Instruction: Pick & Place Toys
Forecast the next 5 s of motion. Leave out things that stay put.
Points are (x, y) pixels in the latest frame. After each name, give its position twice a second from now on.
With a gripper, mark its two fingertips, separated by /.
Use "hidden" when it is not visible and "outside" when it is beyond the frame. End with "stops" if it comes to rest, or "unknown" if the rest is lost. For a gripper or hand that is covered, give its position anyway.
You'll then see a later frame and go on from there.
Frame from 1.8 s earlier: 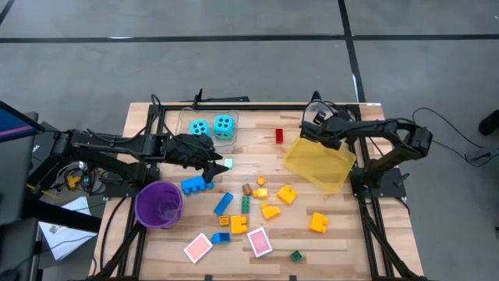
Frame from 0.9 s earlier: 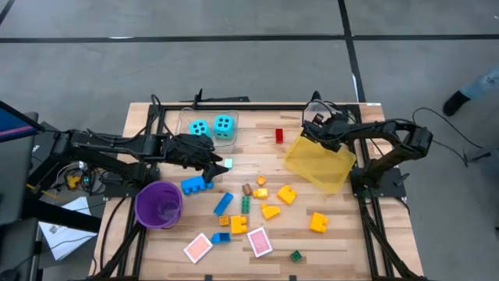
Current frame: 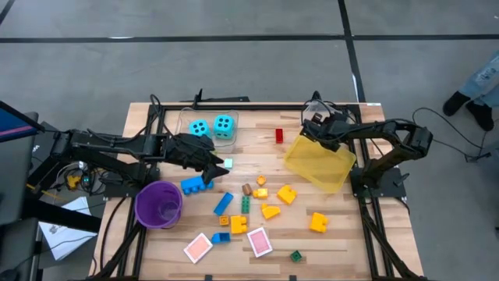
robot's left gripper: (224, 162)/(229, 172) (224, 163)/(229, 173) (224, 162)/(229, 172) (232, 145)/(237, 155) (198, 81)/(195, 93) (133, 35)/(104, 43) (122, 19)/(89, 33) (118, 11)/(85, 26) (115, 5)/(82, 21) (136, 8)/(105, 24) (198, 43)/(175, 61)
robot's right gripper: (332, 120)/(336, 122) (330, 118)/(337, 122) (327, 116)/(337, 119) (319, 119)/(330, 119) (320, 119)/(328, 119) (316, 123)/(323, 123) (315, 125)/(321, 125) stops

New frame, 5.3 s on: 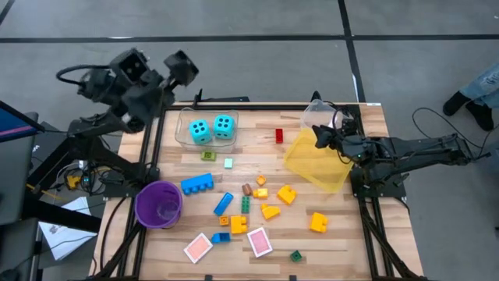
small brown brick: (247, 189) (247, 189) (247, 189) (247, 189) (247, 189) hidden hidden hidden hidden (261, 169) (267, 159)
robot's left gripper: (189, 66)/(164, 89) (207, 84)/(209, 105) (247, 123)/(252, 143) (247, 159)/(247, 176) (246, 177)/(240, 190) (249, 179)/(244, 189) (251, 187)/(244, 195) (247, 188)/(242, 193) (247, 184)/(244, 190) (266, 156)/(266, 163) (270, 155)/(269, 160)
robot's right gripper: (313, 126)/(320, 126) (313, 126)/(320, 126) (314, 125)/(321, 125) (314, 125)/(321, 125) (314, 125)/(321, 125) (314, 125)/(321, 125) (314, 126)/(320, 125) (313, 126)/(320, 126) (310, 129)/(317, 128) (299, 136)/(301, 131) (286, 147)/(286, 139)

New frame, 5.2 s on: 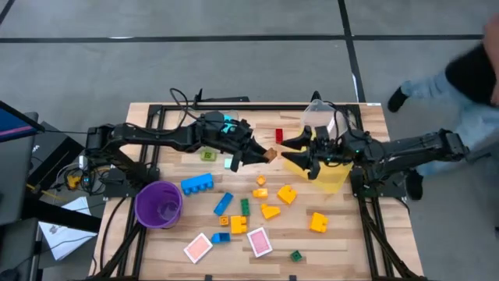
small brown brick: (270, 155) (270, 154) (271, 154) (278, 149) (285, 145) (297, 149) hidden hidden hidden hidden hidden
robot's left gripper: (270, 155)/(269, 160) (271, 157)/(269, 161) (271, 154)/(270, 159) (272, 152)/(270, 158) (268, 152)/(267, 163) (260, 154)/(259, 164) (255, 136)/(256, 145) (254, 131)/(255, 139) stops
robot's right gripper: (280, 154)/(279, 144) (266, 158)/(266, 146) (266, 159)/(265, 148) (266, 159)/(266, 152) (277, 149)/(275, 142) (295, 158)/(298, 154) (322, 165)/(328, 163) (328, 170)/(334, 169) (328, 174)/(334, 173) (328, 178)/(335, 177) (327, 179)/(337, 177)

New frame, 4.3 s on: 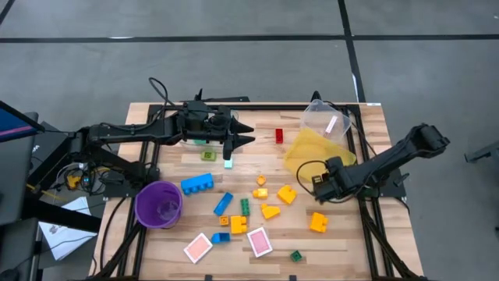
robot's left gripper: (254, 131)/(255, 139) (254, 131)/(255, 139) (254, 130)/(255, 138) (252, 123)/(255, 131) (252, 123)/(255, 131) (252, 125)/(255, 133) (250, 150)/(251, 158) (231, 173)/(231, 189) (227, 205)/(227, 224) (224, 231)/(222, 250) (220, 230)/(221, 248)
robot's right gripper: (329, 177)/(335, 176) (327, 179)/(337, 177) (324, 176)/(334, 174) (312, 160)/(322, 156) (315, 148)/(324, 145) (319, 136)/(327, 133) (319, 135)/(328, 132) (320, 135)/(328, 132) (326, 132)/(333, 127) (337, 126)/(343, 121) (340, 125)/(346, 120)

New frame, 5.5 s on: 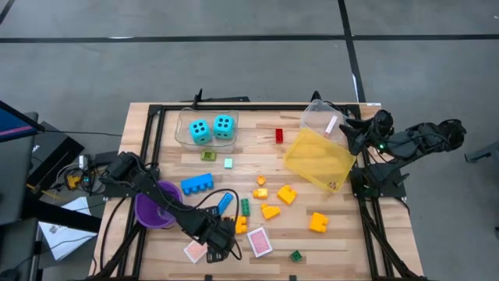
blue curved block: hidden hidden (235, 219) (264, 174) (280, 150) (286, 162) (281, 162) (278, 148) (276, 142) stops
robot's left gripper: (220, 230)/(221, 244) (218, 236)/(219, 243) (227, 221)/(228, 228) (258, 168)/(260, 174) (277, 142)/(279, 149) (282, 158)/(281, 166) (277, 158)/(276, 166) (273, 143)/(272, 151) (271, 138)/(270, 146) (271, 137)/(270, 145) (270, 132)/(271, 144)
robot's right gripper: (340, 126)/(346, 120) (339, 127)/(345, 121) (339, 127)/(345, 121) (338, 130)/(344, 123) (334, 138)/(336, 128) (314, 153)/(313, 139) (282, 167)/(280, 152) (277, 155)/(277, 141) (280, 145)/(280, 134) stops

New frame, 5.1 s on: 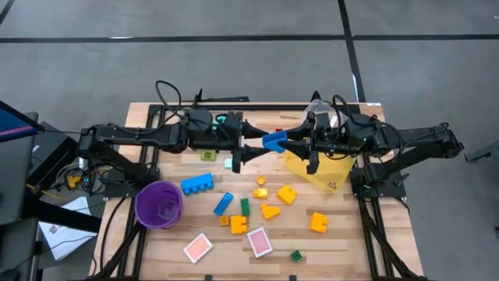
blue curved block: (275, 141) (295, 149) (320, 162) hidden hidden hidden hidden hidden hidden hidden hidden
robot's left gripper: (269, 134)/(270, 148) (249, 131)/(251, 149) (245, 128)/(248, 145) stops
robot's right gripper: (278, 142)/(278, 135) (286, 145)/(289, 140) (320, 159)/(326, 156) (336, 157)/(343, 156) (335, 153)/(341, 149) (337, 161)/(343, 158) (335, 159)/(341, 156) (331, 162)/(340, 157) (336, 161)/(343, 159) (332, 162)/(342, 159) (330, 162)/(342, 158)

